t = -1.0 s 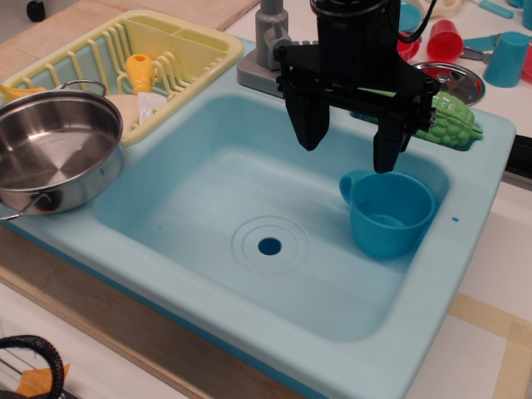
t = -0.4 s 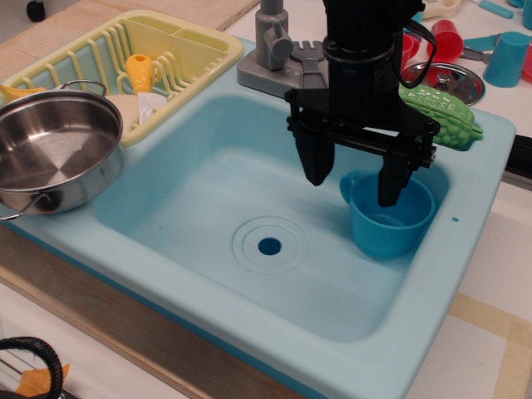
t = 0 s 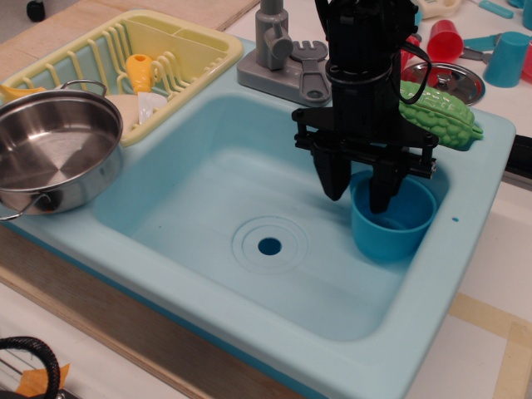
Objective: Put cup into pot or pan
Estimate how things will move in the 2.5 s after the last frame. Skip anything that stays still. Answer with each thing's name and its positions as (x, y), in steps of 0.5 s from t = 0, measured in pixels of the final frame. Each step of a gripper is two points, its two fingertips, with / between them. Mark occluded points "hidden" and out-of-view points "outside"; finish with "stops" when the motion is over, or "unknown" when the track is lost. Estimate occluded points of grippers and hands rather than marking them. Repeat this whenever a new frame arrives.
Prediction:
blue plastic cup: (391, 216) (375, 202) (314, 145) (189, 74) (90, 40) (51, 45)
black robot gripper: (335, 199)/(377, 213) (329, 202)/(349, 199) (263, 154)/(284, 150) (139, 91)/(162, 83) (42, 63)/(65, 48) (6, 69)/(27, 51)

